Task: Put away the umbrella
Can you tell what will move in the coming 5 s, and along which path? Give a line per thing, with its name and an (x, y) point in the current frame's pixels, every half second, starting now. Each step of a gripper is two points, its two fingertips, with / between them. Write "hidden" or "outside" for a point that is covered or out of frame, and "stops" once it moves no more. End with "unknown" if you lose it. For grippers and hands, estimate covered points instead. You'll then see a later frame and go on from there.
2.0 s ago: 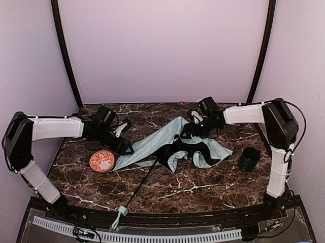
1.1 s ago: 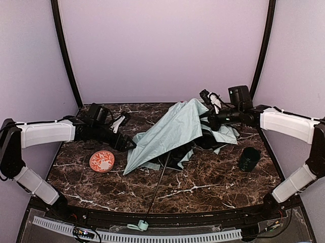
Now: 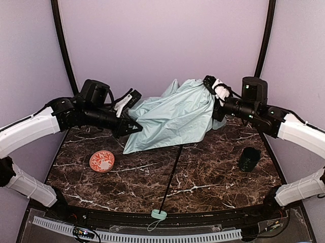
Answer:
mint green folding umbrella: (175, 118) (172, 117) (174, 127) (176, 139) (175, 151) (177, 156) (195, 150) (183, 146) (174, 143) (165, 148) (157, 154)
robot's left gripper: (142, 128)/(142, 128) (147, 121)/(147, 121) (146, 135)/(146, 135) (148, 137)/(148, 137) (161, 130)/(161, 130) (180, 129)/(180, 129) (168, 130)/(168, 130) (153, 133)/(153, 133) (138, 134)/(138, 134) (136, 136)/(137, 136) (126, 122)/(142, 123)
robot's right gripper: (198, 100)/(199, 99) (191, 107)/(200, 96) (196, 119)/(207, 106) (191, 101)/(205, 105) (173, 123)/(188, 121) (164, 136)/(179, 132) (181, 105)/(196, 105) (194, 106)/(209, 105) (166, 165)/(181, 160) (173, 170)/(184, 166) (182, 166)/(183, 165)

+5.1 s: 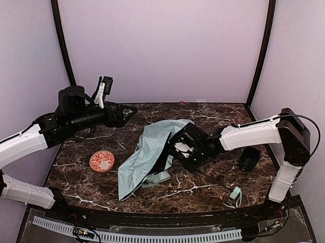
mint green folding umbrella: (155, 156) (161, 142) (178, 85) (184, 42) (176, 41) (175, 42) (171, 60) (164, 91) (157, 122) (156, 144) (157, 161)
robot's left gripper: (122, 107)/(137, 110) (125, 120)/(136, 127) (119, 117)/(128, 124) (135, 113)/(149, 128) (157, 103)/(166, 121) (156, 104)/(165, 120) (148, 106)/(156, 129) (154, 124)/(154, 124) (149, 118)/(149, 118) (156, 109)/(156, 109) (152, 127)/(152, 127)
robot's right gripper: (184, 166)/(185, 166) (196, 143)/(197, 142) (210, 93)/(211, 92) (215, 61)/(216, 60) (210, 61)/(211, 61) (211, 61)/(212, 61) (210, 62)/(211, 61) (207, 67)/(208, 67) (202, 121)/(202, 119) (196, 150)/(196, 148) (193, 174)/(193, 172)

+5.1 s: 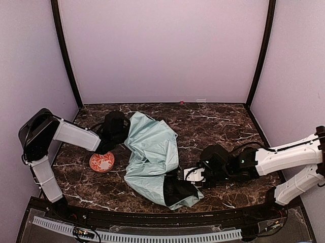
mint green folding umbrella: (157, 163) (155, 160) (159, 169) (161, 176) (161, 174) (161, 174) (161, 174) (161, 174) (162, 174) (167, 166) (172, 160)
robot's left gripper: (152, 129)/(152, 129) (155, 131)/(155, 131) (152, 128)/(154, 131) (126, 104)/(138, 116) (135, 98)/(147, 112) (161, 176)/(159, 197) (162, 188)/(158, 209) (159, 184)/(156, 207) (144, 138)/(154, 157) (156, 155)/(158, 161) (157, 149)/(157, 150)
robot's right gripper: (192, 176)/(192, 175) (184, 176)/(184, 175) (186, 181)/(186, 180) (190, 184)/(190, 183) (190, 182)/(191, 177) (188, 165)/(196, 146) (205, 143)/(218, 141) (204, 155)/(209, 155) (200, 153)/(200, 153) (192, 140)/(192, 140) (179, 115)/(179, 115)

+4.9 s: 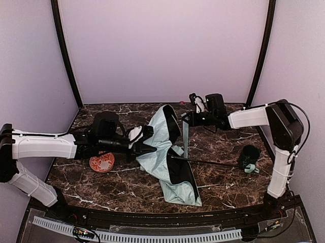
mint green folding umbrella: (171, 159) (173, 166) (171, 174) (168, 173) (167, 173) (167, 173) (167, 173) (165, 173) (164, 172) (164, 170) (177, 161)
robot's left gripper: (156, 149)/(156, 149) (161, 162)/(161, 162) (158, 168)/(158, 168) (154, 156)/(155, 167) (142, 133)/(154, 150) (136, 146)/(150, 157) (136, 152)/(150, 158) (140, 155)/(152, 159) (146, 155)/(147, 155) (150, 152)/(151, 152) (163, 141)/(163, 141)
robot's right gripper: (183, 118)/(183, 118) (161, 116)/(161, 116) (156, 116)/(160, 116) (200, 115)/(211, 115) (231, 157)/(242, 157) (238, 169)/(255, 171) (237, 163)/(253, 169) (240, 165)/(247, 167) (236, 165)/(242, 166) (208, 160)/(212, 162) (186, 148)/(191, 150)

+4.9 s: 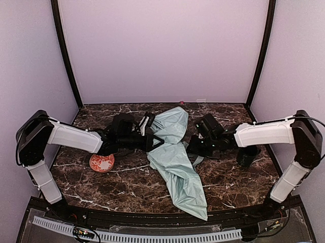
mint green folding umbrella: (177, 160) (172, 165) (171, 164) (171, 164) (171, 155) (171, 154) (172, 153) (172, 157) (172, 157) (166, 157) (167, 156)
robot's left gripper: (162, 142)/(163, 142) (159, 146)/(160, 146) (157, 143)/(157, 144) (157, 143)/(157, 144) (158, 144)/(158, 144) (161, 149)/(161, 150) (163, 153)/(163, 153) (162, 153)/(162, 153) (162, 153)/(162, 154) (142, 148)/(153, 153) (125, 132)/(138, 136)
robot's right gripper: (187, 149)/(191, 150) (185, 135)/(197, 138) (171, 176)/(177, 165) (173, 216)/(177, 201) (176, 196)/(176, 196) (156, 157)/(156, 157) (161, 168)/(161, 164) (156, 162)/(160, 137) (165, 165)/(169, 145) (163, 170)/(166, 155) (166, 160)/(167, 156)

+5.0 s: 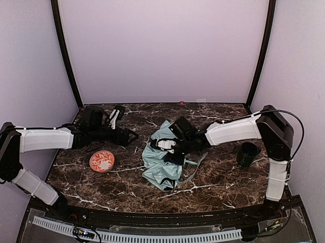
mint green folding umbrella: (167, 156) (177, 132) (177, 101) (183, 101) (178, 122) (170, 148) (163, 175) (162, 178) (163, 175) (164, 170) (167, 163)
robot's left gripper: (125, 132)/(138, 136) (129, 132)/(138, 139) (158, 142)/(159, 162) (164, 154)/(164, 154) (153, 144)/(153, 144) (158, 139)/(158, 139) (161, 144)/(161, 144) (146, 111)/(156, 126) (128, 95)/(144, 111) (157, 163)/(154, 187) (163, 182)/(162, 192)
robot's right gripper: (166, 160)/(167, 156) (180, 124)/(180, 123) (185, 93)/(185, 92) (189, 91)/(190, 90) (178, 125)/(178, 124) (170, 182)/(169, 181) (165, 195)/(165, 194) (165, 190)/(165, 189) (166, 189)/(166, 188) (166, 184)/(166, 183) (166, 181)/(166, 180)

